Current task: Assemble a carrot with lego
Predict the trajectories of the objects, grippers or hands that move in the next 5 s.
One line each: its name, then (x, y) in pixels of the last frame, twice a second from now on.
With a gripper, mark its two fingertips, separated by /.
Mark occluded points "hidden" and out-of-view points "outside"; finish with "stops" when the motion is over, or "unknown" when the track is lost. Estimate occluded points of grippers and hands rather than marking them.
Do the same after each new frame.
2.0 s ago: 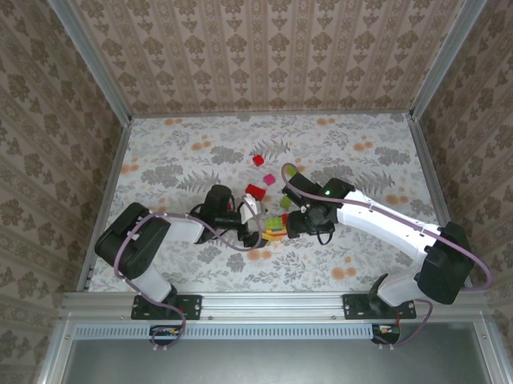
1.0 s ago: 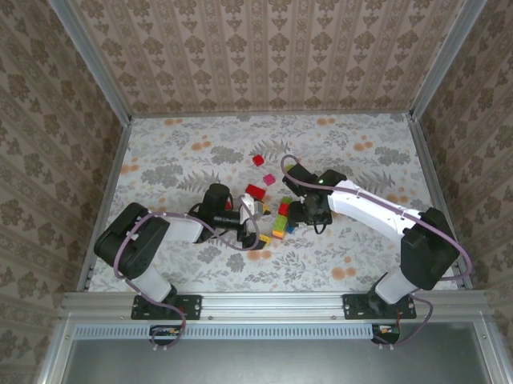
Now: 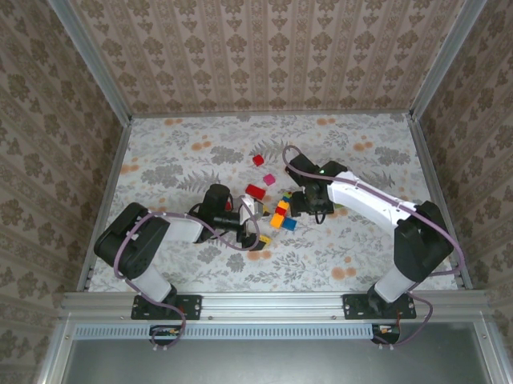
multicolored lego carrot assembly: (281, 212) (281, 212) (281, 212) (281, 212) (282, 213) (282, 215) (279, 217) (273, 220) (269, 224) stops
robot's left gripper: (271, 215)/(273, 240) (271, 214)/(273, 240) (271, 214)/(273, 240) (271, 214)/(273, 239) (271, 214)/(273, 239) (272, 214)/(274, 239) (272, 216)/(269, 240) (274, 221)/(267, 242) (274, 212)/(267, 235) (273, 215)/(267, 229) (271, 220)/(267, 229)
robot's right gripper: (295, 213)/(316, 212) (278, 188)/(301, 188) (277, 198)/(297, 199) (277, 202)/(293, 203) (279, 202)/(289, 203) (273, 202)/(282, 201) (273, 206)/(282, 203) (267, 213)/(273, 208) (265, 222)/(269, 215) (260, 221)/(264, 214) (259, 223)/(265, 214)

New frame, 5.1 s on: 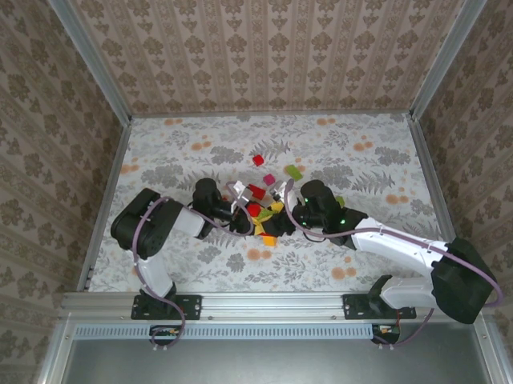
robot's left gripper: (271, 220)/(268, 228) (274, 220)/(273, 226) (276, 225)/(276, 233) (269, 221)/(271, 237) stops
robot's right gripper: (258, 224)/(266, 211) (270, 196)/(287, 180) (299, 184)/(321, 181) (297, 188)/(318, 185) (289, 193)/(308, 191) (282, 193)/(300, 196) (273, 194)/(288, 196) (273, 198)/(288, 200) (276, 204)/(288, 205) stops

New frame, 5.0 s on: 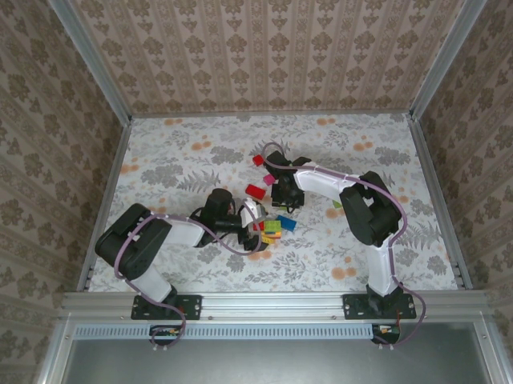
robot's left gripper: (269, 214)/(274, 240) (269, 213)/(273, 239) (269, 208)/(273, 233) (272, 212)/(274, 237) (274, 216)/(275, 234) (274, 220)/(274, 232) (275, 222)/(275, 231) stops
robot's right gripper: (276, 206)/(286, 207) (279, 203)/(287, 204) (289, 205)/(297, 205) (293, 207)/(301, 207) (292, 210)/(300, 210) (291, 211)/(299, 211) (286, 217)/(294, 216) (280, 222)/(288, 222) (278, 225)/(287, 225) stops

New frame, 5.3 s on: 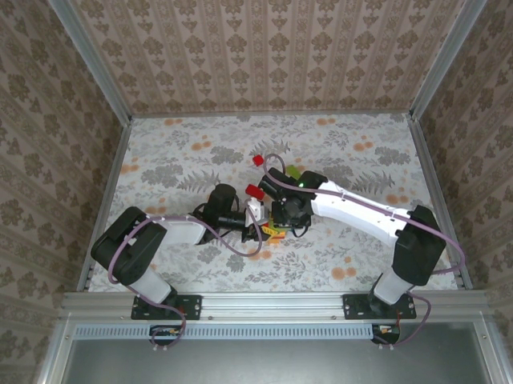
multicolored lego carrot assembly: (274, 230) (274, 226) (273, 222) (263, 211) (240, 192) (217, 173) (206, 170) (200, 171) stops
small lime green brick: (283, 224) (283, 219) (283, 214) (273, 201) (250, 178) (226, 154) (214, 154) (208, 158) (212, 160) stops
robot's left gripper: (278, 223)/(278, 232) (278, 223)/(278, 232) (281, 215)/(281, 225) (275, 209)/(276, 217) (253, 186)/(257, 192) (219, 160)/(224, 162) (200, 162)/(206, 161) (199, 163)/(205, 162) (195, 165)/(204, 163) (186, 166)/(204, 161) (174, 145)/(197, 144)
robot's right gripper: (278, 226)/(287, 226) (273, 226)/(289, 227) (275, 218)/(298, 217) (312, 179)/(336, 183) (313, 189)/(337, 190) (307, 195)/(330, 195) (301, 203)/(322, 203) (301, 208)/(322, 208) (302, 211)/(322, 211) (302, 212)/(322, 211) (268, 212)/(287, 205)

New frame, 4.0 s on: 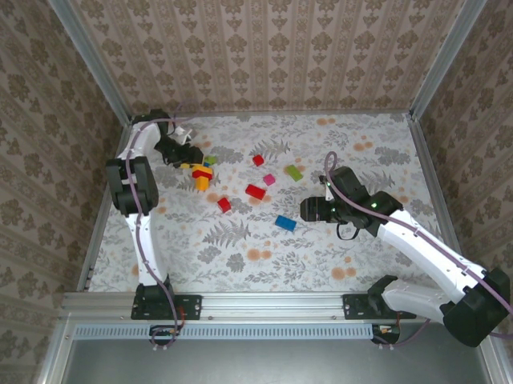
small red brick: (224, 205) (224, 205) (224, 205) hidden (224, 205) hidden hidden hidden hidden (260, 242) (260, 242)
robot's left gripper: (195, 165)/(204, 163) (186, 166)/(204, 161) (174, 144)/(196, 143) (146, 179)/(169, 166) (143, 188)/(164, 172) (144, 187)/(165, 171) (149, 187)/(170, 172) (153, 187)/(174, 172) stops
robot's right gripper: (302, 211)/(323, 211) (302, 212)/(322, 211) (269, 212)/(288, 206) (223, 215)/(239, 203) (215, 215)/(230, 204) (224, 214)/(231, 208) (249, 239)/(256, 233) (255, 251)/(263, 244) (255, 247)/(270, 233) (277, 225)/(293, 213) (281, 230)/(293, 221)

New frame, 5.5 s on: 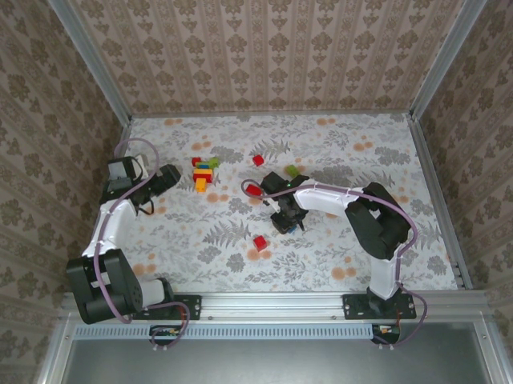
blue rectangular brick: (286, 224) hidden hidden (261, 238) stops
robot's right gripper: (281, 229)/(288, 223) (277, 224)/(285, 219) (258, 241)/(265, 236) (255, 242)/(262, 237) (254, 246)/(261, 241) (255, 247)/(262, 242) (255, 249)/(262, 244) (255, 249)/(262, 243) (254, 251)/(261, 241) (249, 243)/(261, 225) (245, 194)/(259, 179)

